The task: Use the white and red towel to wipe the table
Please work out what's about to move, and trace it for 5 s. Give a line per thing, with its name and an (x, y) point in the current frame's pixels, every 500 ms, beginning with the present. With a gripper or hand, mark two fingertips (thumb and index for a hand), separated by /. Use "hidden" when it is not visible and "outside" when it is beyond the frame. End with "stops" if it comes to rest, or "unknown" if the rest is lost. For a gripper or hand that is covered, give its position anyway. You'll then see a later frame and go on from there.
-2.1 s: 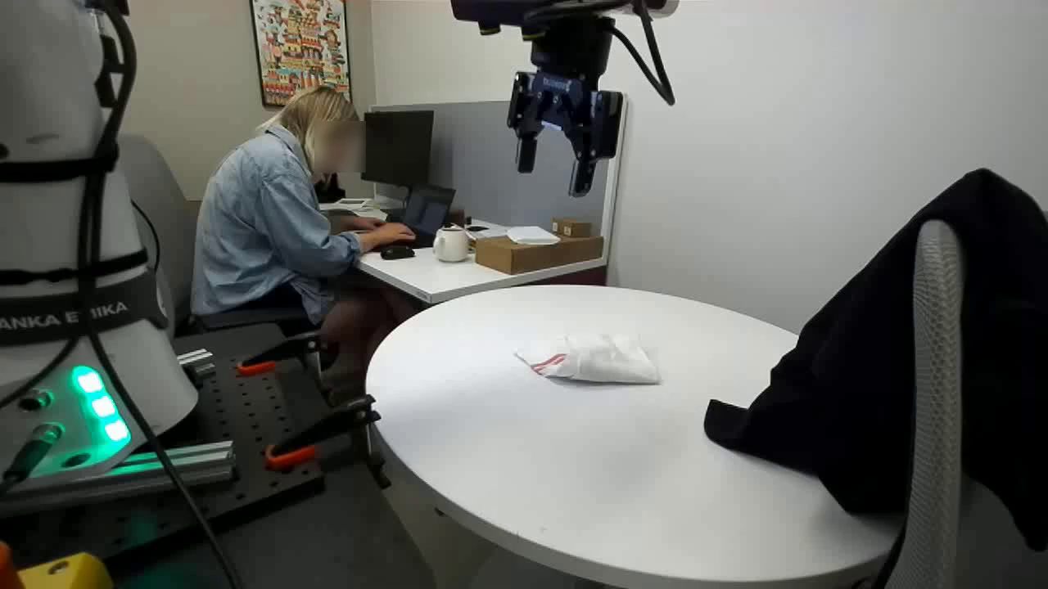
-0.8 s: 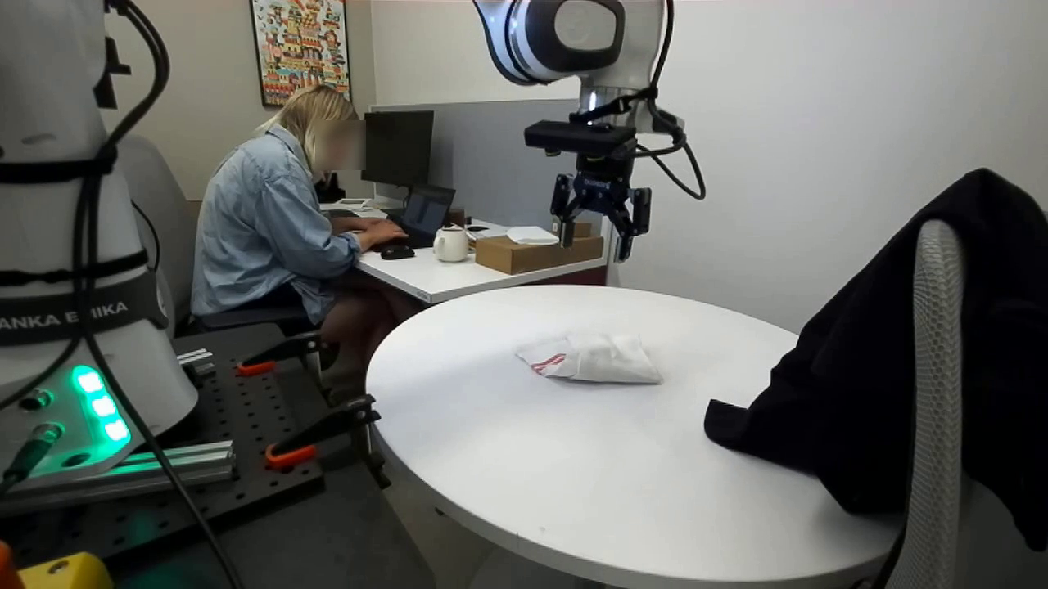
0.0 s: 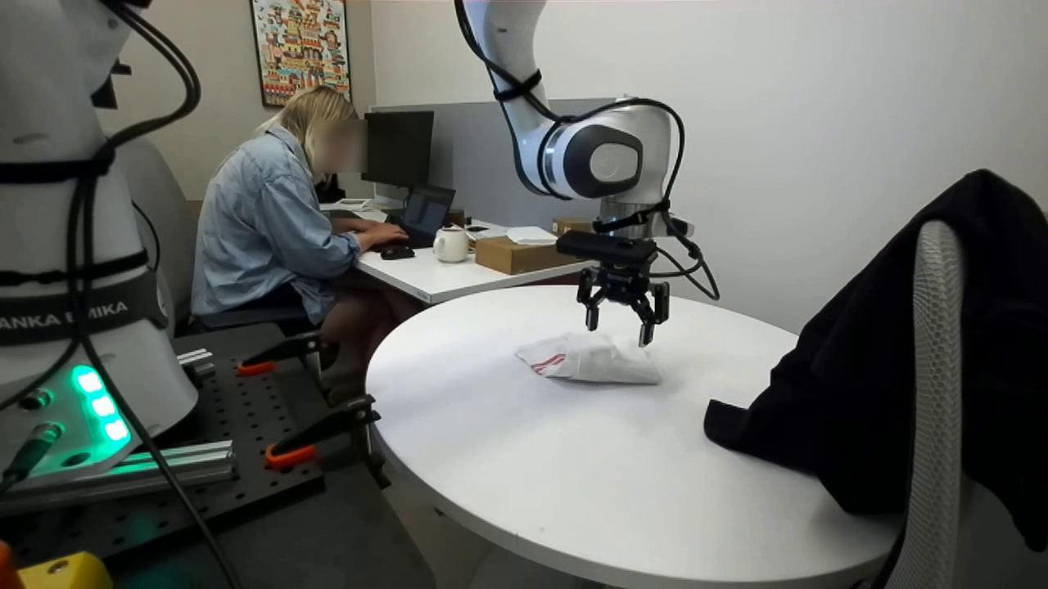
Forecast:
white towel with red stripes: (591, 358) (591, 358) (588, 360) (566, 362) (512, 372) (540, 389) (528, 380) (516, 371) (513, 363) (543, 358) (588, 355)
gripper: (642, 344)/(595, 330) (622, 357)/(585, 343) (601, 370)/(589, 366) (581, 373)/(578, 371) (519, 386)/(515, 385) (575, 400)/(571, 398) (641, 439)/(636, 437) (587, 412)/(583, 410) (526, 371)/(522, 370) (569, 371)/(565, 370) (609, 368)/(606, 367)

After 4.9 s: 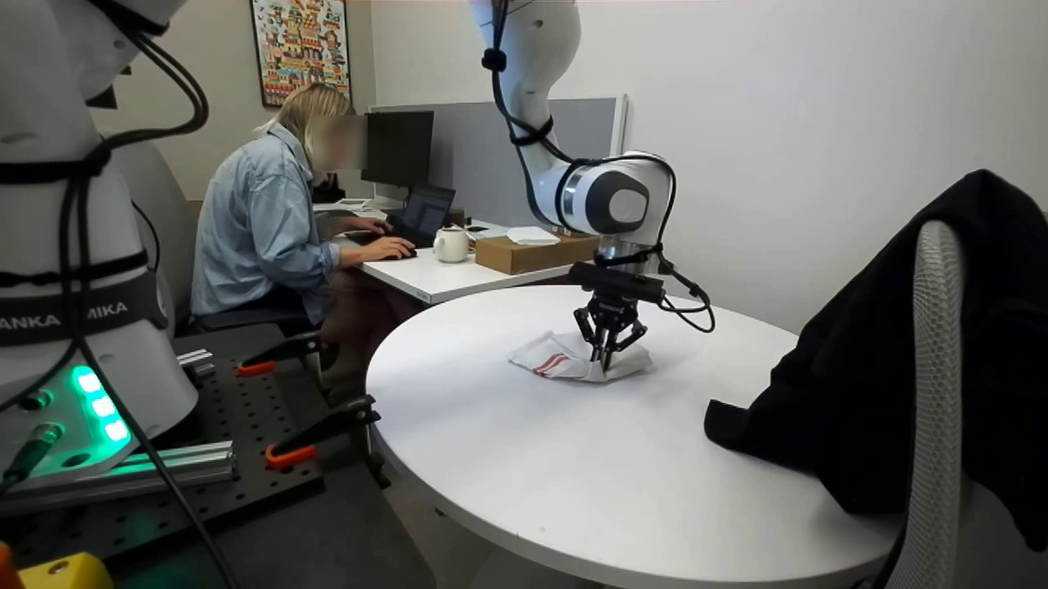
white towel with red stripes: (580, 357) (593, 347) (566, 335) (525, 339) (540, 366) (583, 371) (562, 361) (505, 358) (490, 370) (520, 400) (560, 422)
human hand on the right: (399, 249)/(416, 249) (399, 248)/(415, 249) (394, 244)/(410, 245) (381, 234)/(396, 231) (379, 234)/(392, 231) (378, 234)/(391, 231) (378, 234)/(391, 231) (378, 234)/(391, 231) (384, 235)/(398, 234) stops
gripper: (601, 369)/(598, 368) (624, 360)/(620, 359) (589, 339)/(586, 339) (549, 346)/(546, 345) (564, 375)/(560, 374) (615, 382)/(611, 381) (592, 368)/(589, 368) (534, 367)/(530, 366) (520, 375)/(516, 375) (550, 410)/(546, 409) (596, 438)/(592, 436)

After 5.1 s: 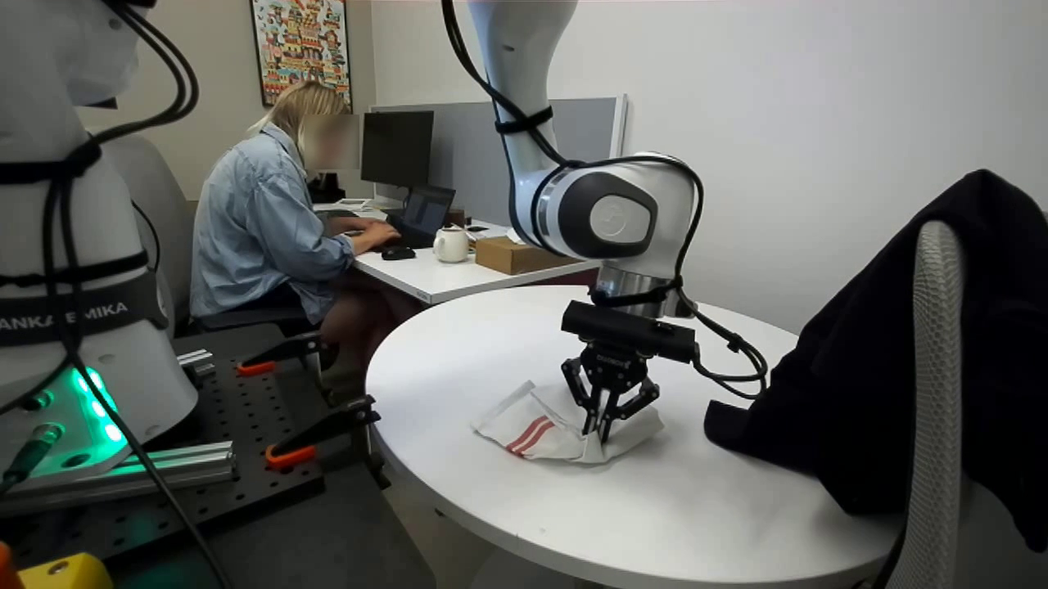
white towel with red stripes: (565, 425) (546, 442) (477, 419) (424, 386) (405, 357) (427, 345) (496, 352) (564, 359) (583, 364) stops
gripper: (599, 441)/(594, 440) (581, 470)/(575, 468) (512, 434)/(507, 432) (456, 393)/(451, 393) (428, 361)/(424, 362) (427, 330)/(423, 331) (502, 330)/(498, 331) (589, 357)/(586, 358) (615, 375)/(596, 377) (595, 342)/(554, 331) (585, 282)/(549, 259)

